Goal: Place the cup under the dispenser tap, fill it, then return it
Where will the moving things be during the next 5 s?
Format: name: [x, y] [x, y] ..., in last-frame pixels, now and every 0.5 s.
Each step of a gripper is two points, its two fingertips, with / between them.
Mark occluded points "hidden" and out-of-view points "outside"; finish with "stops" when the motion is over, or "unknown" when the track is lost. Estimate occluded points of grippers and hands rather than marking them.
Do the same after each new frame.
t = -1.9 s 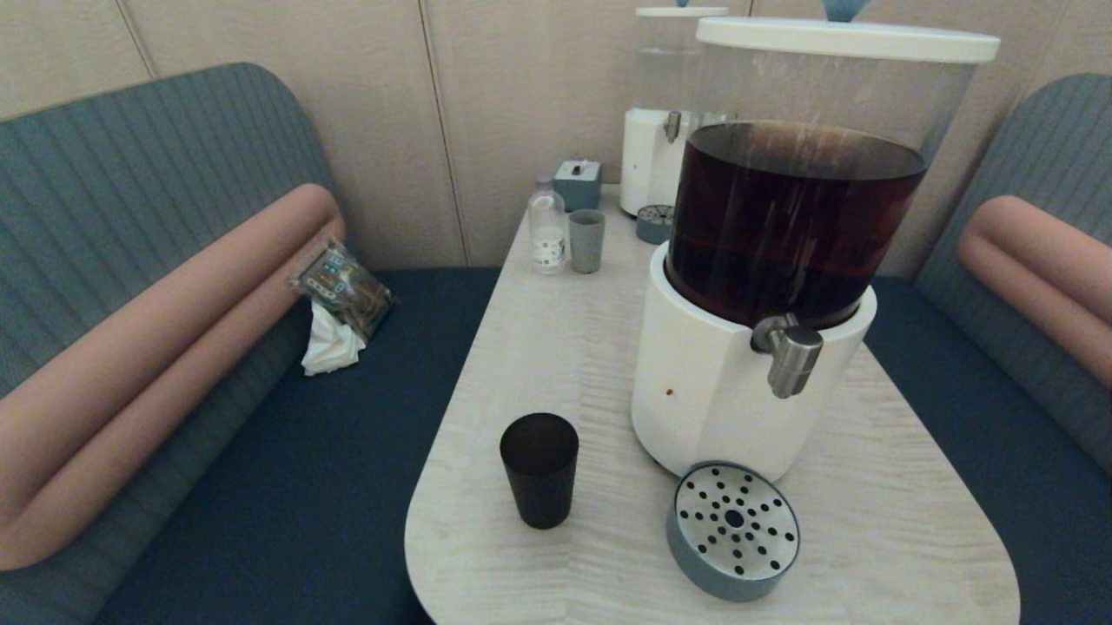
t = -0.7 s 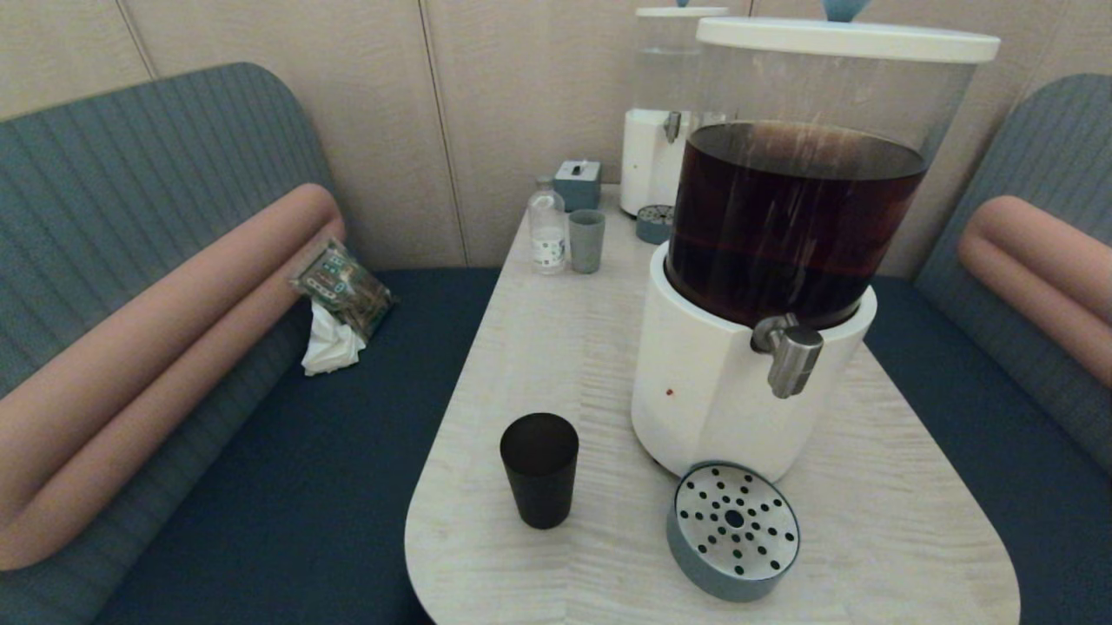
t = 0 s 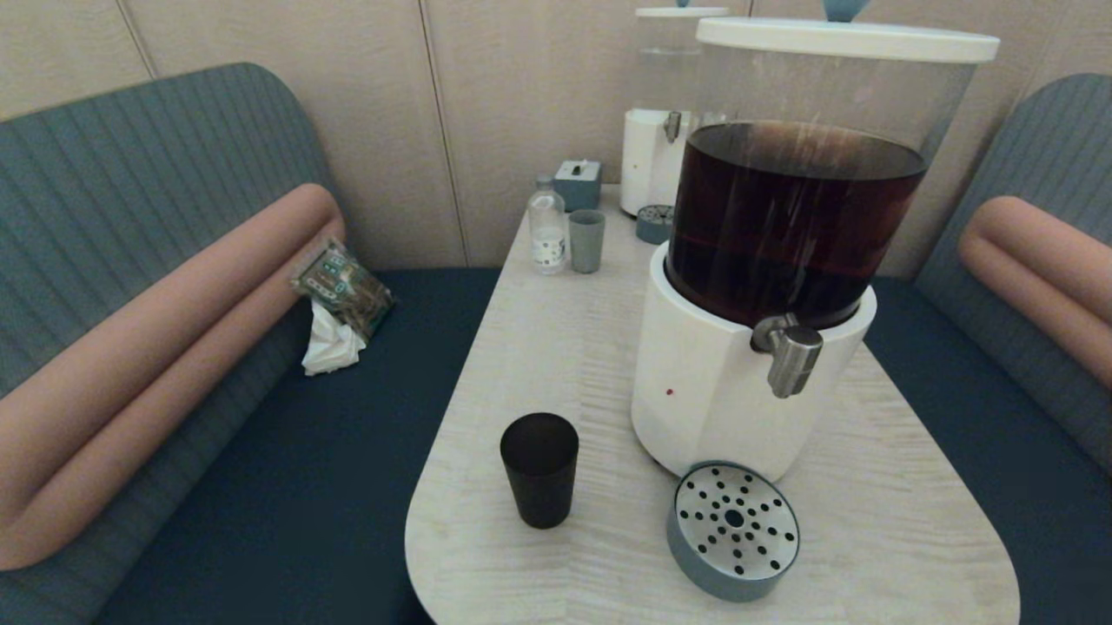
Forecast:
robot's left gripper: outside [139, 505]/[141, 507] [298, 410]/[299, 411] [341, 375]/[358, 391] [384, 424]/[411, 479] [416, 451]/[433, 523] [438, 423]/[457, 484] [480, 435]/[496, 506] [496, 429]/[514, 500] [513, 419]/[535, 485] [526, 427]/[547, 497]

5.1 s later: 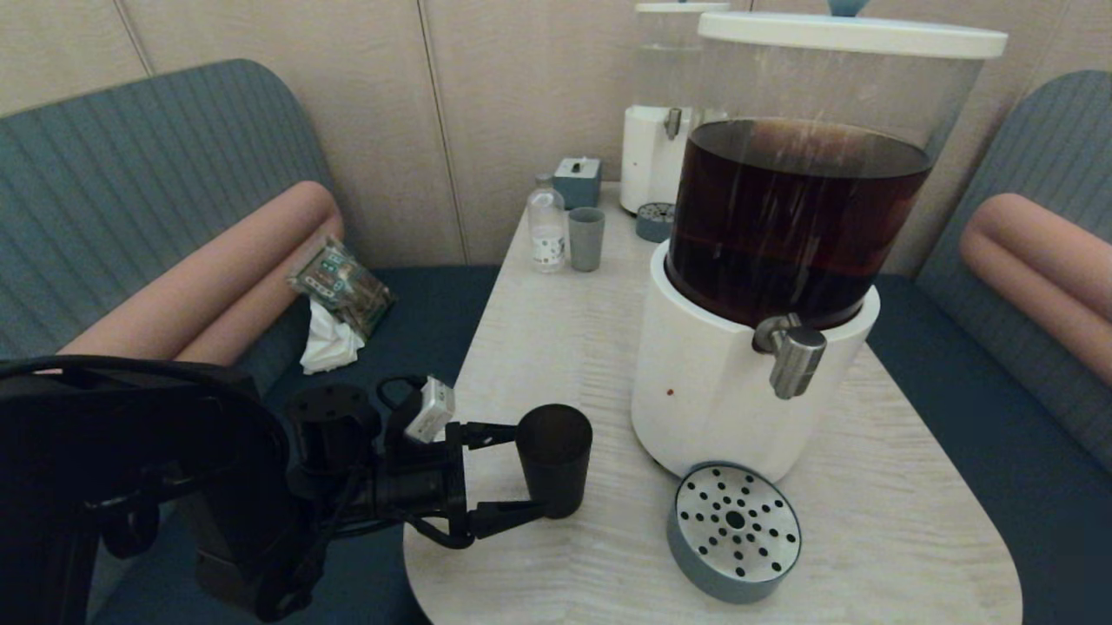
black plastic cup: [554, 460] [554, 460] [554, 458] [553, 454] [552, 450] [546, 444] [534, 435] [627, 448] [688, 465] [707, 477] [724, 483]
robot's left gripper: [529, 428]/[550, 499] [543, 412]/[567, 480] [545, 413]/[569, 479] [545, 410]/[571, 473] [552, 422]/[568, 460] [550, 426]/[565, 463] [531, 412]/[549, 455] [631, 406]/[663, 461] [677, 446]/[711, 501] [698, 434]/[734, 486] [710, 448]/[744, 498]

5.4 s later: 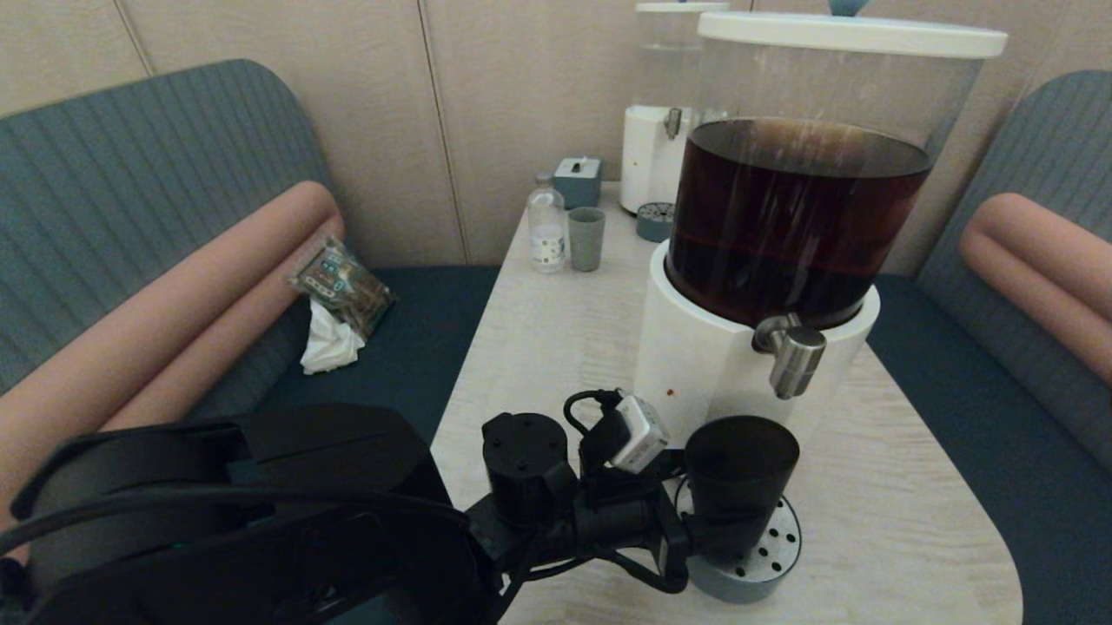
black plastic cup: [738, 488] [752, 502] [752, 498] [752, 495] [757, 492] stops
robot's left gripper: [721, 454]/[755, 503] [734, 466]/[768, 517] [733, 463]/[767, 512] [734, 461]/[768, 510] [723, 446]/[776, 519] [712, 435]/[775, 516] [694, 444]/[761, 535] [645, 430]/[712, 518] [483, 347]/[548, 407] [334, 277]/[373, 288] [82, 281]/[84, 280]

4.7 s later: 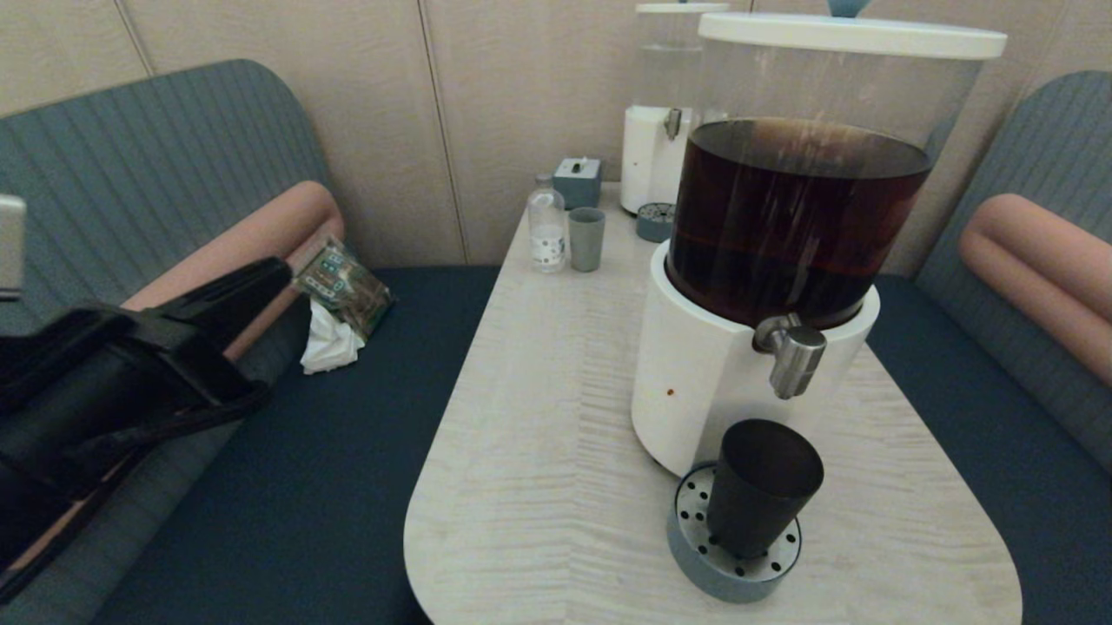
robot's left gripper: [276, 263]/[279, 264] outside outside outside outside outside stops

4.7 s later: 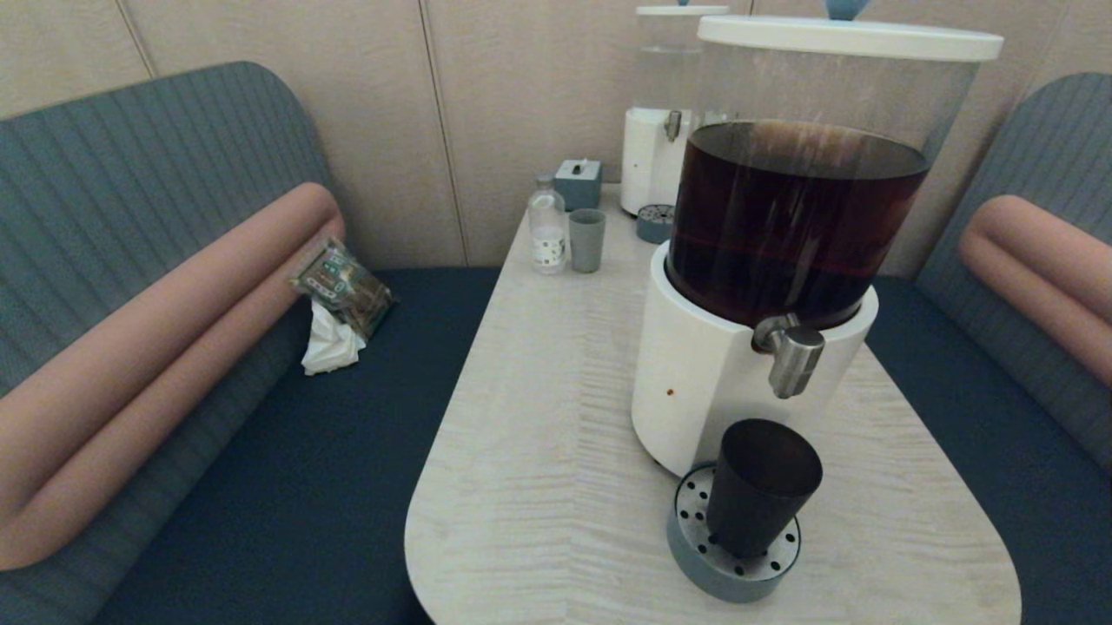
robot's right gripper: outside [1081, 377]/[1083, 377] [966, 330]/[968, 329] [874, 323]/[875, 323] [839, 312]/[840, 311] [824, 319]/[825, 318] [811, 327]/[812, 326] [799, 329]/[800, 328] [790, 319]/[791, 318] [779, 321]/[780, 320] [769, 320]/[770, 319]

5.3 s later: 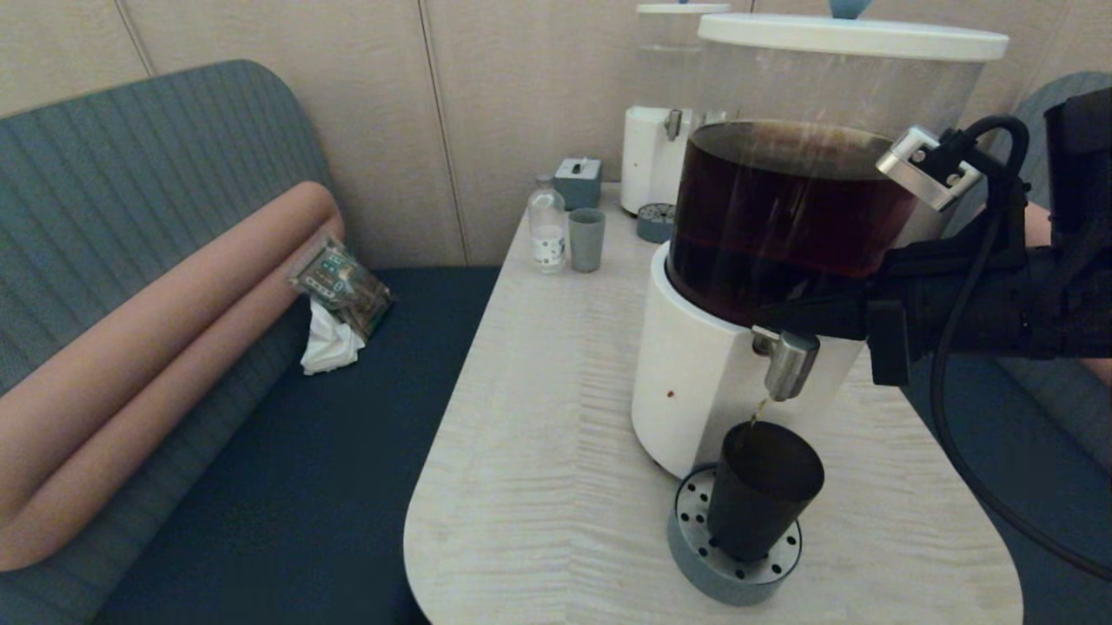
robot's right gripper: [768, 321]/[768, 320] [811, 300]/[812, 299] [877, 298]/[878, 297] [1077, 338]/[1079, 337] outside outside outside outside outside outside outside

